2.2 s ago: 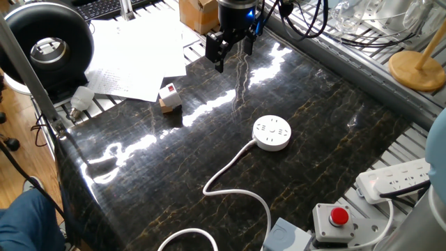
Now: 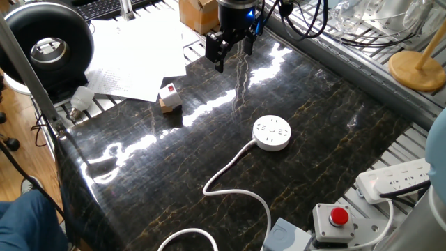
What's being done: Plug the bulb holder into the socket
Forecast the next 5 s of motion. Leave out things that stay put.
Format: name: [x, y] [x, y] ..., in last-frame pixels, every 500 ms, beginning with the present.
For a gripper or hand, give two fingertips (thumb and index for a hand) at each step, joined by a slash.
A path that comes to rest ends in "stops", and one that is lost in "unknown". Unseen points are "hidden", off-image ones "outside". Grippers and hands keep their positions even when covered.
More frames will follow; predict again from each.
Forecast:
hand on the right: outside outside outside [75, 206]/[89, 199] [89, 184]/[104, 178] [97, 169]/[113, 163] stops
gripper: [219, 69]/[246, 54] [232, 63]/[233, 62] [232, 51]/[232, 51] [233, 48]/[234, 48] [221, 56]/[221, 55] [194, 63]/[194, 63] [190, 62]/[190, 61] [204, 59]/[203, 58] [201, 63]/[194, 45] [189, 73]/[180, 52] [172, 88]/[165, 67]

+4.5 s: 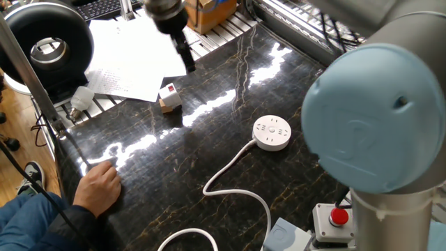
white bulb holder with red switch: [171, 97] [171, 97] [171, 97] [171, 97] [171, 97] [171, 97] [171, 97] [171, 97] [171, 97] [172, 95] [180, 78]
gripper: [190, 71]/[181, 51] [173, 88]/[166, 66] [167, 95]/[160, 75] [171, 96]/[163, 75] [174, 98]/[166, 78] [173, 100]/[164, 78] [174, 103]/[165, 81] [176, 107]/[168, 85] [178, 107]/[172, 88] [178, 97]/[178, 97] [184, 84]/[184, 83]

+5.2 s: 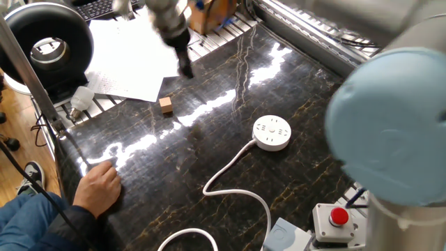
white bulb holder with red switch: [184, 68] [207, 65] [210, 64] [203, 62] [220, 64] [231, 65] [227, 63] [223, 66] [225, 67] [225, 74] [227, 78]
round white power socket: [272, 132] [272, 132] [272, 132] [199, 135] [236, 91] [243, 84] [241, 85] [232, 92] [235, 88] [237, 91] [240, 94]
hand on the right: [96, 169]/[111, 163] [143, 163]/[164, 161] [210, 178]/[226, 176] [141, 165]/[152, 161] [206, 136]/[215, 134] [214, 127]/[223, 123] [230, 131]/[241, 129] [235, 139]/[247, 140] [250, 134]/[261, 131] [242, 138]/[253, 135] [228, 142]/[238, 140]
hand on the left: outside outside outside outside outside [72, 160]/[77, 153] [104, 154]/[107, 149] stops
gripper: [191, 71]/[191, 71] [220, 62]/[220, 61] [214, 71]/[214, 70] [203, 66]/[203, 66] [220, 68]/[220, 67] [237, 74]/[237, 73] [232, 67]/[232, 66] [226, 70]/[226, 69] [227, 68]/[227, 67] [227, 79]/[227, 79] [230, 85]/[230, 85]

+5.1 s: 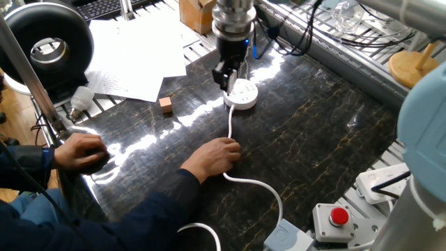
white bulb holder with red switch: [228, 79] [225, 76] [227, 73] [232, 71] [230, 70] [227, 80] [222, 85] [226, 82] [227, 80] [223, 79] [223, 81]
round white power socket: [240, 94] [242, 96] [241, 101] [236, 111] [241, 123] [240, 107] [243, 108] [245, 108] [242, 109] [234, 106] [233, 105]
hand on the right: [225, 143]/[235, 141] [227, 145]/[238, 142] [228, 149]/[238, 146] [229, 151]/[243, 148] [214, 149]/[229, 147] [248, 138]/[260, 136] [244, 136]/[255, 133] [239, 127]/[249, 124] [240, 129]/[248, 124] [237, 126]/[246, 120] [236, 125]/[244, 119]
gripper: [229, 85]/[229, 84] [224, 82]/[224, 82] [227, 77]/[227, 77] [233, 77]/[234, 76] [235, 79]/[235, 79] [232, 87]/[232, 86] [223, 93]/[223, 92] [223, 88]/[224, 88] [226, 85]/[227, 85] [222, 83]/[223, 83] [222, 84]/[222, 84]

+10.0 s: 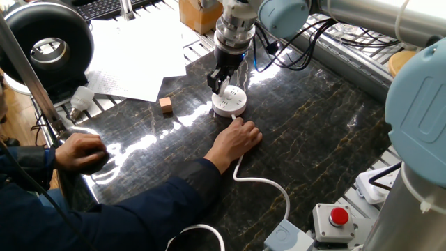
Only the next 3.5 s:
gripper: [219, 88]/[220, 88] [212, 93]/[227, 78] [212, 91]/[226, 73] [213, 90]/[226, 73] [220, 81]/[225, 76] [221, 78]/[221, 78] [220, 78]/[220, 78] [227, 72]/[227, 72]

